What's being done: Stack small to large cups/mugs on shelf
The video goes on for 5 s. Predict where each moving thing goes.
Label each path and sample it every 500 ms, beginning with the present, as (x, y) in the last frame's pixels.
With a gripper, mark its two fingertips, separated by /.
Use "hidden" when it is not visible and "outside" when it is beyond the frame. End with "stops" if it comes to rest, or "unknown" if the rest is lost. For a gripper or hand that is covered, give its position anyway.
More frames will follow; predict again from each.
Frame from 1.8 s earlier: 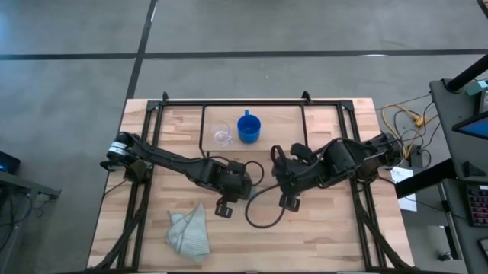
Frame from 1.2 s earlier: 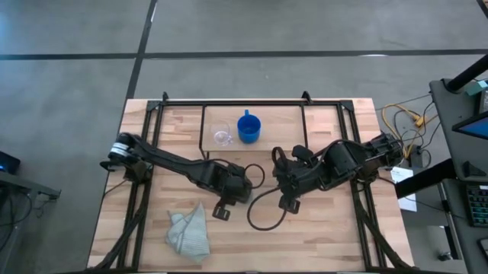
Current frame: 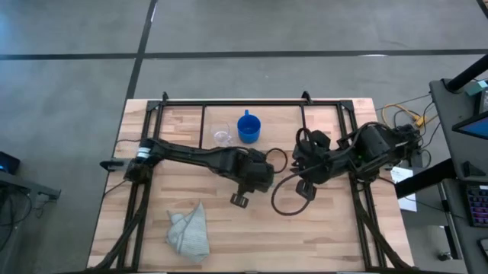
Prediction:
robot's left gripper: (256, 184)/(256, 184) (265, 185)/(265, 185) (262, 192)/(262, 192) (255, 192)/(255, 192) (253, 194)/(253, 194) (253, 194)/(253, 194) (255, 194)/(254, 196) (259, 191)/(258, 197) (249, 184)/(248, 190) (232, 164)/(231, 171) (223, 160)/(222, 166)
robot's right gripper: (291, 169)/(292, 165) (296, 169)/(297, 165) (311, 158)/(313, 155) (312, 160)/(313, 157) (311, 160)/(313, 157) (311, 160)/(312, 157) (311, 160)/(312, 157) (310, 161)/(311, 157) (307, 168)/(308, 164) (285, 187)/(286, 178) (263, 199)/(260, 190)

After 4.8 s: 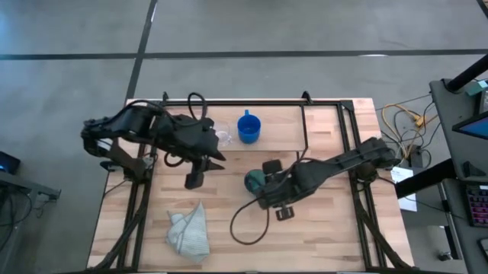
green translucent tumbler: (256, 182) (256, 182) (256, 182) (258, 180) (261, 177) (272, 168) (282, 145) (287, 129) (286, 125) stops
robot's left gripper: (225, 160)/(224, 167) (222, 160)/(221, 167) (220, 160)/(219, 167) (220, 160)/(219, 167) (219, 160)/(218, 167) (214, 159)/(213, 166) (212, 158)/(210, 164) stops
robot's right gripper: (269, 196)/(267, 187) (260, 198)/(258, 190) (262, 196)/(260, 191) (261, 188)/(261, 188) (267, 185)/(267, 185) (277, 173)/(277, 173) (293, 148)/(293, 148) (293, 129)/(293, 129) stops

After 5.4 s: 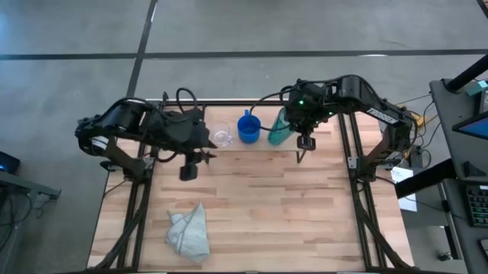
robot's left gripper: (216, 149)/(216, 156) (250, 134)/(250, 141) (266, 128)/(266, 128) (263, 125)/(263, 125) (271, 126)/(271, 126) (275, 129)/(275, 129) (274, 129)/(274, 129) (274, 129)/(274, 129) (275, 130)/(275, 130) (274, 128)/(274, 128) (259, 117)/(259, 117)

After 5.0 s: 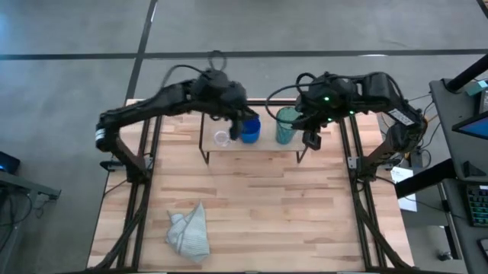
robot's left gripper: (259, 117)/(259, 117) (217, 106)/(217, 106) (182, 110)/(182, 110) (178, 118)/(178, 118) (178, 128)/(178, 128) (179, 138)/(179, 138) (182, 146)/(182, 146) (187, 150)/(187, 150) (191, 152)/(191, 152) stops
robot's right gripper: (291, 127)/(292, 125) (296, 132)/(297, 130) (320, 136)/(319, 134) (347, 131)/(346, 128) (326, 145)/(325, 143) (326, 156)/(325, 154) (324, 163)/(323, 161) (316, 164)/(315, 162) (312, 159)/(312, 158) stops

